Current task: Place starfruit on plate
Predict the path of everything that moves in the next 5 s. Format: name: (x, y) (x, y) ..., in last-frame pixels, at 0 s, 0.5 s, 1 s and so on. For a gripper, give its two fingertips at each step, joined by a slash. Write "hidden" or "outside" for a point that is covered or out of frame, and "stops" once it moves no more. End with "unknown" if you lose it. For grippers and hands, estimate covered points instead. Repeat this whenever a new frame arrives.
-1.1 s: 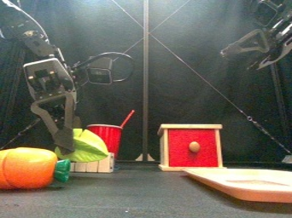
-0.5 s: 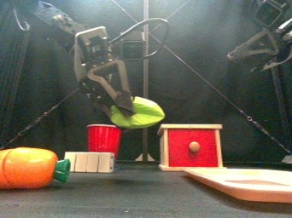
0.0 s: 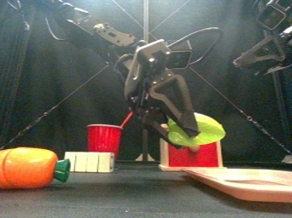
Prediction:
green starfruit: (196, 130) (200, 121) (184, 115) (164, 118) (182, 127) (197, 136) (212, 148) (229, 161) (229, 162) (232, 161) (238, 161)
left gripper: (194, 136)/(181, 148) (204, 121)/(186, 139) (191, 109)/(170, 130) (172, 119)/(152, 126) (198, 132)/(166, 139) (220, 143)/(184, 153) (236, 149)/(192, 162) (244, 146)/(189, 164) (257, 140)/(202, 162) (269, 143)/(211, 168) (279, 140)/(220, 167)
right gripper: (234, 63)/(255, 74) (237, 67)/(258, 77) (242, 72)/(262, 80) (249, 72)/(268, 80) (256, 72)/(272, 80) (260, 73)/(274, 79) (263, 74)/(275, 79) (263, 74)/(275, 79) (264, 71)/(276, 78) (269, 65)/(280, 73) (273, 61)/(285, 70)

